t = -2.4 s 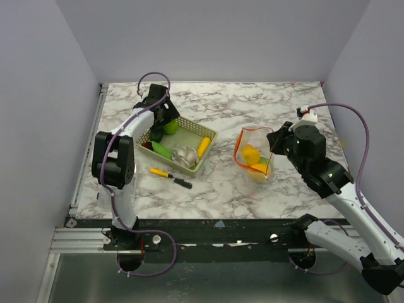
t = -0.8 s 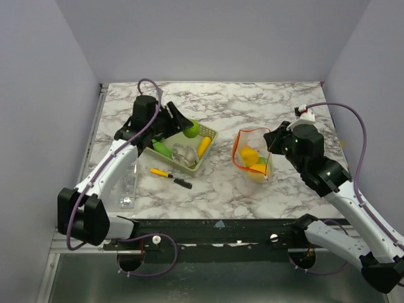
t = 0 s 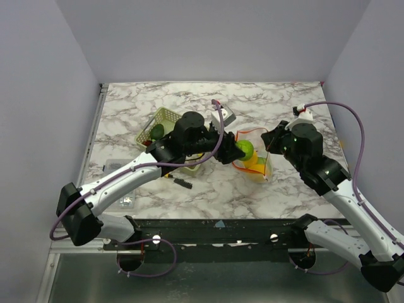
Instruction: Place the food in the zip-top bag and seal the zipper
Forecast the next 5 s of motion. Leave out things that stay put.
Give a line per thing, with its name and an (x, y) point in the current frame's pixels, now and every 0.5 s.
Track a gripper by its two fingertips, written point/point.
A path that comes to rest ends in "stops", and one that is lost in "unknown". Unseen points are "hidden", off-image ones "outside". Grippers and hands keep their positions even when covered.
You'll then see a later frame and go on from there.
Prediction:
clear zip-top bag with orange zipper: (254, 155) (252, 155) (248, 156) (247, 156) (241, 153) (240, 165) (234, 165) (237, 163) (242, 161) (247, 156) (254, 158)
round green lime: (244, 150) (245, 144) (248, 137) (248, 135) (246, 133) (241, 147) (240, 153) (244, 151) (242, 149) (233, 143) (254, 143)
robot's left gripper: (238, 144)/(245, 153) (236, 140)/(246, 148) (242, 132)/(253, 137) (241, 133)/(252, 135) (243, 132)/(255, 133) (233, 143)/(255, 145) (236, 140)/(252, 146) (221, 136)/(240, 144) (225, 145)/(232, 148) (254, 141)/(255, 141) (219, 137)/(231, 137)
robot's right gripper: (263, 134)/(263, 134) (263, 134)/(263, 134) (259, 135)/(259, 135) (254, 139)/(254, 139) (251, 138)/(251, 138) (249, 142)/(249, 142) (252, 144)/(252, 144) (253, 142)/(253, 142) (255, 143)/(255, 143) (261, 139)/(261, 139) (262, 139)/(262, 139)

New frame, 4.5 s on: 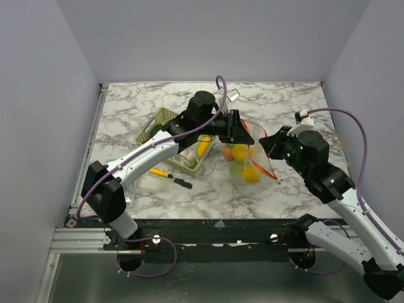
clear zip-top bag with orange zipper: (247, 155) (254, 158) (255, 160) (255, 160) (254, 160) (254, 161) (254, 161) (252, 161) (251, 160) (249, 158) (248, 158)
round green lime: (232, 143) (256, 143) (250, 148) (250, 147) (249, 147) (249, 147) (248, 148) (247, 147) (246, 147) (243, 146) (243, 146)
green cucumber: hidden (162, 149) (162, 149) (162, 149) (162, 150) (163, 150) (164, 151) (181, 145) (205, 135) (240, 154) (245, 158)
robot's left gripper: (251, 141)/(254, 141) (213, 136)/(227, 136) (161, 130)/(182, 127) (151, 143)/(169, 137) (157, 150)/(170, 139) (159, 151)/(166, 144) (159, 151)/(164, 147) (154, 136)/(160, 131) (197, 125)/(200, 123) (243, 151)/(245, 149) (244, 157)/(247, 152)

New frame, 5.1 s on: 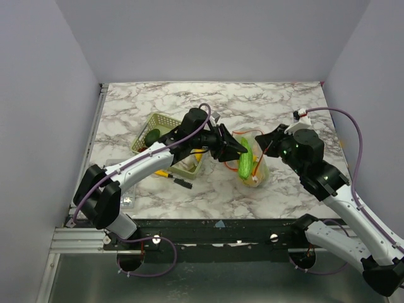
round green lime: (242, 146) (241, 145) (239, 144) (239, 145) (241, 144) (240, 147) (239, 155) (244, 151) stops
green cucumber: (246, 158) (247, 150) (246, 153) (248, 156) (252, 157) (259, 157) (263, 157) (259, 157) stops
robot's left gripper: (243, 156)/(247, 151) (242, 146)/(245, 139) (233, 150)/(244, 135) (222, 143)/(235, 138) (220, 155)/(231, 154) (252, 146)/(252, 146) (254, 153)/(255, 153) (228, 147)/(237, 145) (196, 136)/(208, 137) (194, 145)/(204, 146) (196, 151)/(202, 152)
robot's right gripper: (257, 136)/(257, 136) (255, 137)/(255, 137) (255, 137)/(255, 137) (255, 137)/(255, 137) (257, 138)/(257, 138) (267, 132)/(267, 132) (269, 136)/(269, 136) (270, 138)/(270, 138) stops

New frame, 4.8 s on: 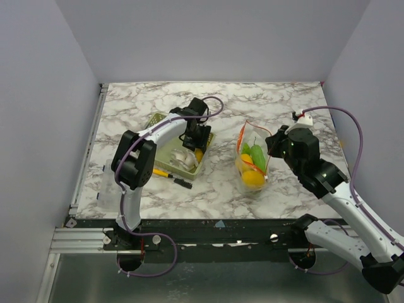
yellow corn cob: (199, 151) (196, 148) (209, 125) (245, 145) (251, 145) (247, 153) stops
dark green avocado: hidden hidden hidden (154, 137) (154, 137) (154, 137) hidden (154, 138) (154, 138) (156, 138) (166, 137)
robot's left gripper: (195, 151)/(205, 152) (193, 146)/(200, 148) (205, 127)/(211, 128) (242, 145)/(245, 144) (243, 146)/(252, 140) (227, 144)/(241, 141) (169, 136)/(187, 134) (151, 136)/(170, 138) (148, 134)/(165, 139) (151, 136)/(162, 139) (154, 134)/(164, 137)

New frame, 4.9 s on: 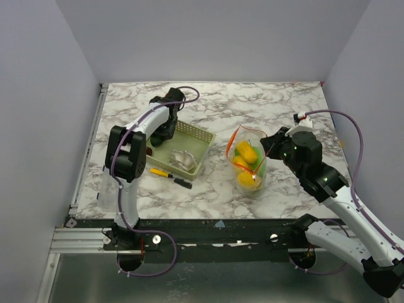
clear zip-top bag with orange zipper: (247, 160) (247, 160) (246, 160) (245, 161) (244, 161) (244, 161) (244, 153) (237, 145) (237, 142) (236, 143) (247, 144)
yellow corn cob: (246, 152) (246, 152) (247, 153) (247, 154) (246, 154) (244, 153) (241, 142) (238, 133) (239, 129) (239, 127) (256, 130)
dark green avocado: (158, 138) (201, 134) (230, 138) (240, 156) (234, 160) (234, 161) (241, 155) (233, 148) (234, 146) (236, 143) (244, 141)
robot's left gripper: (153, 136)/(163, 139) (184, 128)/(193, 129) (232, 145)/(239, 147) (235, 144)/(247, 145) (222, 138)/(235, 141) (234, 141)/(235, 141) (237, 129)/(237, 128) (236, 118)/(236, 118) (239, 116)/(239, 115) (237, 119)/(243, 112) (219, 126)/(230, 132)
robot's right gripper: (262, 139)/(262, 139) (261, 139)/(261, 139) (260, 138)/(260, 138) (260, 138)/(260, 138) (260, 139)/(260, 139) (251, 141)/(251, 141) (243, 152)/(258, 146) (247, 163)/(264, 156) (240, 155)/(258, 151) (247, 145)/(247, 145) (249, 137)/(249, 137)

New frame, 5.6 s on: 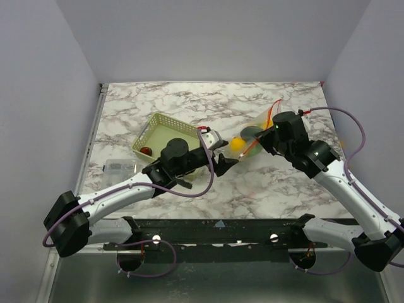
clear zip-top bag with orange zipper: (252, 136) (254, 155) (257, 148) (252, 145) (239, 159) (244, 163) (244, 164) (244, 165) (244, 166) (244, 166) (246, 168)
green cucumber: (254, 148) (256, 162) (260, 155) (255, 154) (246, 165) (245, 172) (244, 174) (244, 177) (243, 178) (242, 178) (239, 179)
yellow corn cob: (263, 126) (263, 153) hidden hidden hidden (255, 167) (254, 169) (254, 171) (253, 172) (253, 174) (253, 178)
dark green avocado: (251, 134) (253, 141) (255, 138) (251, 139) (247, 151) (250, 158) (250, 159) (251, 162) (250, 162) (250, 162) (249, 165)
robot's left gripper: (229, 144)/(239, 160) (242, 144)/(247, 156) (247, 144)/(249, 149) (244, 143)/(244, 143) (238, 147)/(238, 147) (238, 154)/(238, 154) (238, 155)/(238, 155) (238, 156)/(238, 156) (238, 156)/(238, 157) (237, 156)/(237, 156) (235, 155)/(235, 155)
robot's right gripper: (255, 135)/(255, 135) (257, 135)/(257, 135) (258, 134)/(258, 134) (255, 134)/(256, 136) (233, 147)/(242, 141) (223, 146)/(229, 139) (226, 144)/(228, 141) (228, 146)/(228, 146) (227, 144)/(228, 143) (230, 142)/(230, 142) (243, 149)/(243, 149)

